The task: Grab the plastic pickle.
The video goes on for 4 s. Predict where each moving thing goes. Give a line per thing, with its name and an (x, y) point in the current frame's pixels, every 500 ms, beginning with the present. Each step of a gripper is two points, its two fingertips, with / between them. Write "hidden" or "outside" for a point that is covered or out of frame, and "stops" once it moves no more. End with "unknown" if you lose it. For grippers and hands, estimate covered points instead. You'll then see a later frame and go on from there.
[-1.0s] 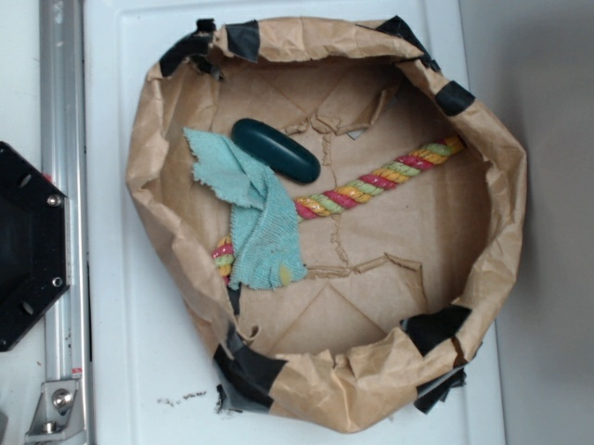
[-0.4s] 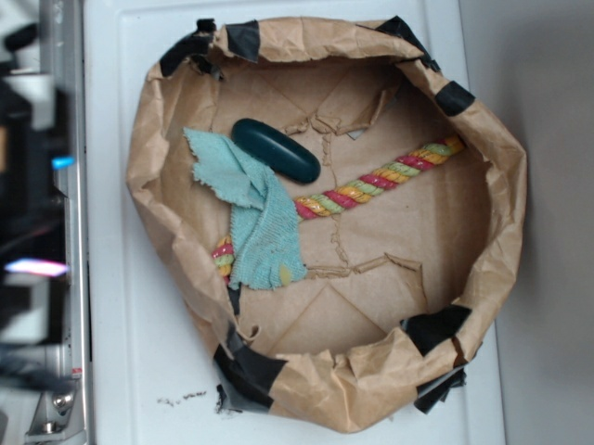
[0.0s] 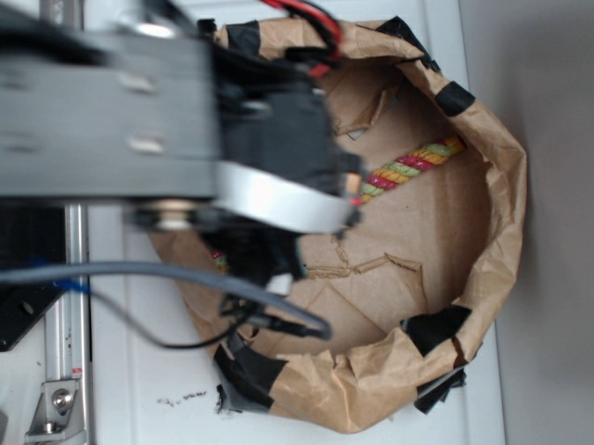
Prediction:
black robot gripper: (255, 239)/(265, 121) (275, 221)/(301, 124) (260, 188)/(299, 116) (253, 177)/(289, 111) (257, 172)/(287, 119) (261, 168)/(285, 126) (264, 168)/(287, 129) (248, 173)/(268, 132) (232, 178)/(249, 134)

